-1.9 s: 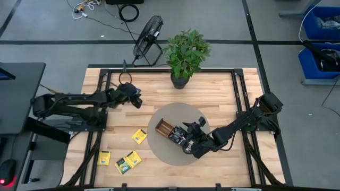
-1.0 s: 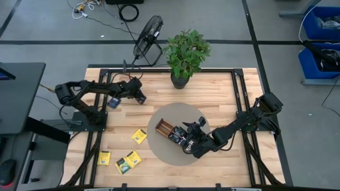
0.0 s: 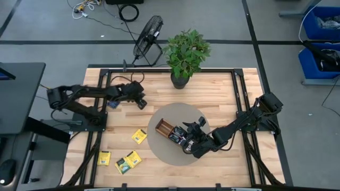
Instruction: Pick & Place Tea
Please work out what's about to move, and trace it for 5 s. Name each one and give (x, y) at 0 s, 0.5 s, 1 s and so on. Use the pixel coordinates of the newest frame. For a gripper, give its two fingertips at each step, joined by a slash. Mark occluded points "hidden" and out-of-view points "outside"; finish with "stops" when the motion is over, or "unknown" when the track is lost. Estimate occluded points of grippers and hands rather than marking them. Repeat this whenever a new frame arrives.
dark blue tea bag: hidden hidden hidden (145, 127) (144, 126) (143, 124) (141, 123) (143, 124) (147, 125) (152, 122) (153, 119)
robot's left gripper: (142, 97)/(142, 97) (146, 122)/(147, 122) (145, 126)/(145, 129) (140, 120)/(142, 126) (138, 120)/(141, 127) (139, 121)/(140, 123) (138, 121)/(138, 121) (138, 120)/(138, 120) (145, 120)/(145, 120) (150, 117)/(150, 117) (151, 114)/(151, 114)
robot's right gripper: (180, 127)/(183, 123) (180, 126)/(183, 122) (180, 126)/(183, 122) (180, 126)/(183, 122) (180, 126)/(183, 122) (180, 126)/(183, 122) (179, 125)/(183, 121) (170, 128)/(172, 123) (161, 125)/(162, 121) (158, 121)/(160, 115) (157, 116)/(160, 111)

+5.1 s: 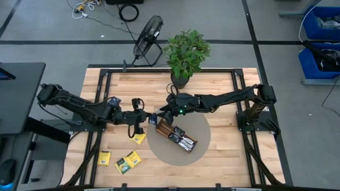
dark blue tea bag: (153, 119) (155, 117) (158, 114) (165, 119) (170, 124) (172, 129) (175, 134) stops
robot's left gripper: (151, 114)/(151, 114) (154, 113)/(154, 113) (154, 113)/(154, 113) (154, 116)/(154, 120) (149, 117)/(149, 121) (142, 114)/(142, 117) (142, 113)/(142, 117) (142, 112)/(143, 116) (142, 111)/(143, 115) (140, 102)/(141, 105) (131, 101)/(133, 103)
robot's right gripper: (157, 115)/(160, 110) (156, 115)/(159, 110) (159, 114)/(159, 113) (167, 118)/(167, 118) (175, 125)/(175, 125) (177, 130)/(177, 130) (177, 132)/(177, 132) (178, 134)/(179, 132) (177, 133)/(181, 127) (179, 131)/(184, 124) (179, 130)/(184, 123)

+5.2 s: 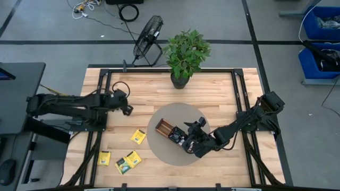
dark blue tea bag: hidden hidden hidden (114, 102) (114, 103) (117, 105) (122, 106) hidden hidden hidden hidden
robot's left gripper: (125, 101)/(128, 102) (117, 102)/(119, 104) (117, 103)/(120, 105) (114, 102)/(121, 106) (116, 103)/(120, 105) (122, 106)/(123, 106) (128, 107)/(129, 108) (125, 107)/(129, 111) (123, 106)/(128, 111) (121, 109)/(125, 113) (125, 112)/(125, 112)

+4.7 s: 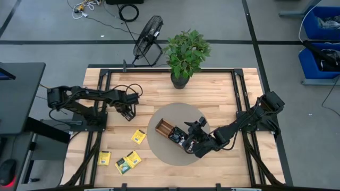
dark blue tea bag: hidden hidden hidden (129, 112) hidden hidden hidden (147, 109) (155, 112) (161, 118) (165, 121)
robot's left gripper: (123, 111)/(125, 113) (128, 112)/(128, 112) (127, 107)/(128, 109) (121, 106)/(127, 112) (123, 109)/(126, 112) (130, 111)/(130, 111) (135, 115)/(135, 115) (144, 110)/(144, 110) (152, 112)/(152, 112) (158, 119)/(158, 119) (163, 119)/(163, 119)
robot's right gripper: (179, 129)/(184, 122) (179, 129)/(184, 122) (179, 129)/(184, 122) (179, 129)/(184, 122) (179, 129)/(184, 122) (180, 129)/(184, 122) (175, 131)/(179, 124) (172, 131)/(176, 123) (170, 117)/(173, 111) (171, 110)/(172, 107) (169, 116)/(171, 112)

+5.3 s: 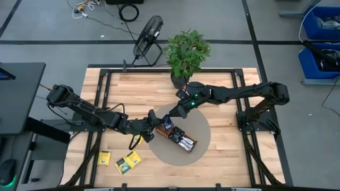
dark blue tea bag: (167, 123) (168, 122) (168, 120) (170, 116) (175, 115) (177, 121) (176, 130) (171, 138) (170, 139) (173, 136) (177, 134)
robot's left gripper: (164, 121)/(164, 121) (164, 119)/(164, 119) (164, 120)/(164, 121) (159, 121)/(158, 126) (157, 127)/(156, 132) (144, 121)/(144, 126) (141, 118)/(141, 123) stops
robot's right gripper: (168, 116)/(169, 113) (167, 116)/(168, 115) (168, 116)/(168, 116) (171, 113)/(171, 113) (176, 114)/(176, 114) (180, 120)/(180, 120) (178, 129)/(178, 129) (174, 139)/(174, 139) (170, 144)/(170, 144) (174, 137)/(174, 137) (175, 134)/(175, 134)

